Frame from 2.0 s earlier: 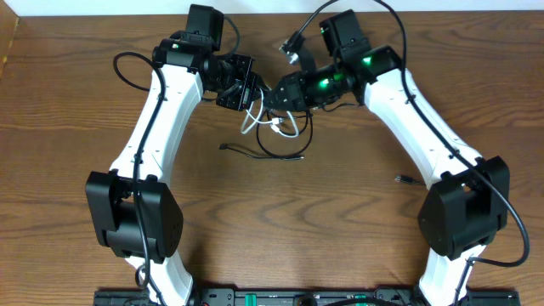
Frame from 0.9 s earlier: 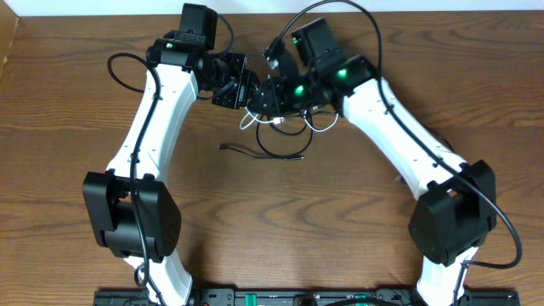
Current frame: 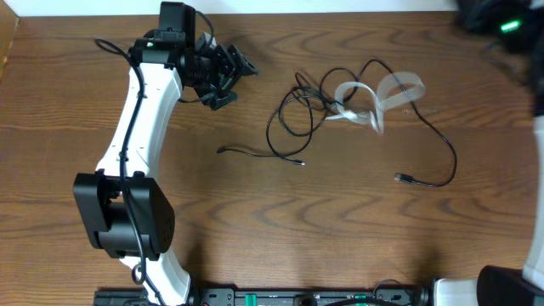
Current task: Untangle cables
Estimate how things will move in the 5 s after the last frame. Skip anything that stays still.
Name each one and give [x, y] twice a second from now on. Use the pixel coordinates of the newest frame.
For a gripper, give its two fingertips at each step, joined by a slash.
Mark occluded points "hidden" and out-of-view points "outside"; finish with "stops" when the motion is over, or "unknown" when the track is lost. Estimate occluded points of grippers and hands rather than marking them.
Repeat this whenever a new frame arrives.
white cable: [377, 100] [391, 150] [391, 150] [391, 150] [391, 150] [391, 150] [389, 151] stops
long black USB cable: [366, 114] [367, 116] [367, 116] [367, 116] [367, 116] [367, 116] [365, 115] [362, 114] [357, 116] stops
thin black cable: [286, 126] [287, 126] [287, 126] [287, 126] [287, 126] [291, 126] [286, 125] [280, 123] [272, 128] [266, 128] [266, 128]
robot's left gripper: [237, 93]/[257, 71] [245, 95]/[269, 80] [234, 99]/[259, 91] [268, 97]/[297, 92] [324, 131]/[349, 119] [342, 130]/[367, 114] [348, 130]/[349, 129] [298, 103]/[300, 103] [258, 117]/[259, 117] [243, 114]/[244, 114] [242, 114]/[244, 114]
robot's right gripper: outside outside [436, 46]/[448, 49] [425, 68]/[444, 72] [434, 68]/[454, 72] [434, 68]/[454, 72] [434, 68]/[454, 73] [387, 89]/[406, 88] [370, 128]/[390, 128] [361, 140]/[381, 144] [373, 146]/[385, 150]

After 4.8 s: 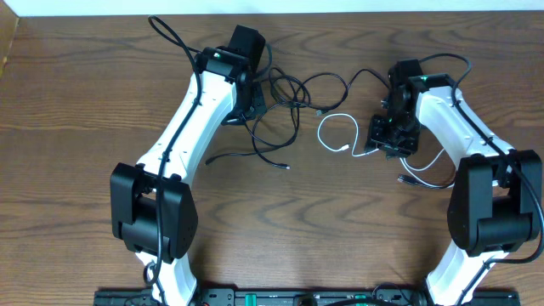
white cable: [387, 152] [385, 154] [374, 141] [359, 126] [352, 120] [352, 120] [352, 120] [353, 107] [353, 94] [358, 108] [368, 160]
robot's right gripper: [367, 149]/[384, 154] [380, 147]/[381, 147] [373, 135]/[373, 135] [429, 24]/[429, 24] [477, 25]/[481, 27] [390, 91]/[405, 96] [352, 121]/[364, 124] [344, 120]/[344, 120] [351, 92]/[351, 92] [381, 24]/[381, 24] outside

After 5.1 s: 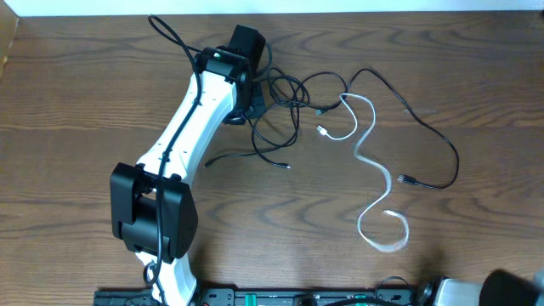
white cable: [370, 170] [370, 171] [370, 172] [370, 172] [350, 153] [376, 105] [434, 37] [478, 35] [519, 50] [528, 46] [516, 72]
robot's left gripper: [236, 114]/[248, 112] [236, 115]/[248, 113] [235, 116]/[249, 114] [235, 116]/[249, 114] [223, 118]/[260, 112] stops
robot's right gripper: outside [460, 40]/[467, 44] [388, 128]/[410, 127] [363, 178]/[380, 175] [346, 155]/[346, 155] [356, 44]/[356, 44] outside outside outside outside outside

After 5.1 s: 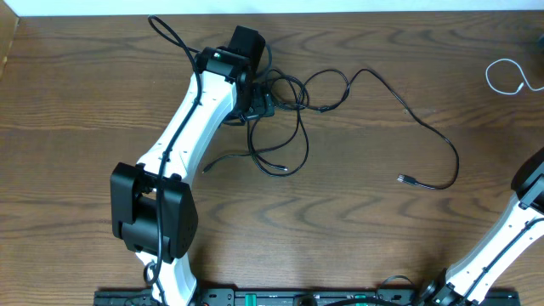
long black USB cable: [352, 120] [352, 120] [352, 120] [352, 120] [352, 120] [339, 96] [323, 92] [330, 88] [328, 92] [328, 90] [329, 98]
thin black cable: [267, 132] [267, 132] [267, 132] [267, 132] [267, 132] [269, 128] [268, 127] [268, 127] [268, 127] [271, 137] [271, 149]
robot's left gripper: [222, 118]/[261, 112] [224, 114]/[263, 106] [218, 113]/[258, 110] [198, 93]/[242, 88] [199, 94]/[243, 89] [199, 93]/[243, 88] [203, 91]/[247, 86] [265, 97]/[294, 108] [298, 90]/[320, 113] [308, 93]/[315, 101] [308, 102]/[308, 103]
robot's right gripper: outside [523, 22]/outside [412, 59]/[452, 60] [391, 101]/[424, 88] [395, 106]/[397, 106] [378, 39]/[378, 39] [354, 18]/[354, 18] [370, 18]/[370, 18] [370, 18]/[370, 18] [371, 19]/[371, 19] outside

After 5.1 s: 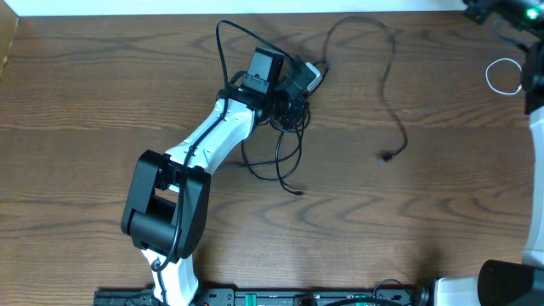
long black USB cable: [330, 100] [330, 107] [331, 112] [332, 113] [322, 120] [305, 130] [300, 127] [303, 118] [317, 102] stops
thin black cable: [270, 151] [268, 156] [267, 160] [267, 161] [266, 166] [265, 173] stops
robot's left gripper: [306, 103]/[307, 104] [304, 101]/[305, 102] [296, 103]/[297, 104] [295, 106]/[296, 107] [287, 126]/[288, 127] [286, 128]/[288, 128] [286, 128]/[287, 128] [286, 127]/[287, 128] [284, 128]/[286, 129] [273, 127]/[277, 129] [277, 108]/[279, 108]
robot's right gripper: outside [415, 7]/[419, 7] [357, 37]/[371, 38] [339, 55]/[355, 59] [338, 61]/[355, 66] [295, 79]/[313, 87] [281, 89]/[281, 89] [332, 16]/[332, 16] outside outside [364, 40]/[372, 42]

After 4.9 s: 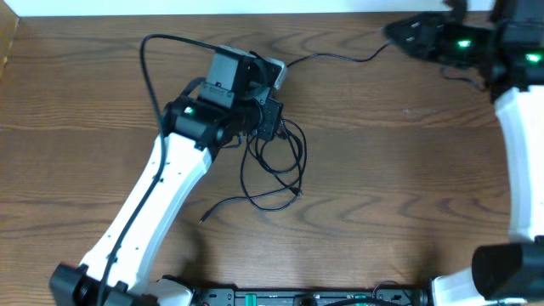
long black USB cable: [318, 105] [318, 105] [307, 107] [297, 109] [297, 109] [312, 106] [327, 103] [330, 102] [324, 103] [321, 105] [330, 106]
thin black cable: [264, 175] [264, 175] [265, 170] [265, 165] [271, 157] [286, 147] [301, 137] [304, 135] [301, 133] [291, 136] [285, 144]
robot's left gripper: [278, 111]/[279, 111] [263, 119]/[279, 125] [222, 109]/[247, 108] [216, 109]/[240, 106] [234, 106]/[257, 107] [284, 96]/[305, 108] [303, 87]/[327, 105] [306, 90]/[328, 104] [314, 91]/[316, 92] [246, 97]/[247, 97] [228, 106]/[229, 106]
robot's right gripper: [382, 32]/[387, 34] [311, 82]/[325, 83] [265, 122]/[285, 114] [270, 118]/[270, 118] [320, 76]/[320, 76] [322, 85]/[322, 85] [325, 85]/[325, 85] [326, 85]/[326, 85] [327, 87]/[327, 87] [351, 76]/[351, 76] outside

